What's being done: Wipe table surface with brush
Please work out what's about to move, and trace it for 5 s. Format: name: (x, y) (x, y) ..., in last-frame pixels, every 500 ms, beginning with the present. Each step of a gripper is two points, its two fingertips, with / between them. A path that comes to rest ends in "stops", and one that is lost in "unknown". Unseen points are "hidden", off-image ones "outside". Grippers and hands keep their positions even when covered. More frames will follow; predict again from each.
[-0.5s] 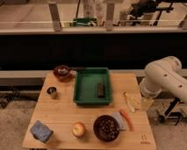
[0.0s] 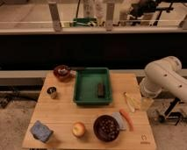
robot's right gripper: (144, 108)/(139, 87) (144, 108)/(139, 87) (144, 108)/(138, 87) (133, 106)/(126, 86) (129, 105)/(122, 85) (122, 104)/(114, 85) (116, 102)/(107, 83) (113, 100)/(104, 82) (111, 98)/(101, 81) (107, 98)/(97, 82) (103, 96)/(93, 79)

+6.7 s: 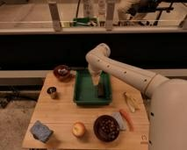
robot's right gripper: (95, 82)/(89, 66) (88, 77)/(83, 62) (83, 75)/(78, 60) (81, 76)/(76, 61) (80, 76)/(76, 61) (80, 76)/(76, 62) (80, 79)/(75, 65) (80, 79)/(75, 65) (78, 75)/(73, 61) (75, 74)/(72, 60) (74, 74)/(72, 60)

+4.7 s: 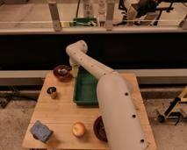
metal scoop with black handle: (70, 69) (70, 69) (70, 69) (70, 69) (70, 70) (70, 71) (70, 72) (70, 70) (71, 68) (70, 72) (70, 76)
robot's right gripper: (75, 74)/(72, 60) (73, 75)/(72, 60) (72, 76)/(71, 61) (72, 77)/(71, 63) (72, 76)/(71, 64) (72, 72)/(71, 68) (70, 70)/(70, 69) (71, 67)/(71, 66) (73, 64)/(73, 63) (75, 67)/(75, 65) (76, 72)/(75, 71)

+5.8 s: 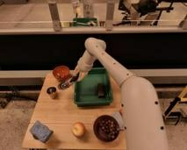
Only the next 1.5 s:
metal scoop with black handle: (69, 82) (68, 84) (63, 94) (60, 100)
robot's right gripper: (77, 78)/(76, 77) (75, 81)/(75, 80) (73, 87)/(72, 86) (66, 94)/(65, 93)

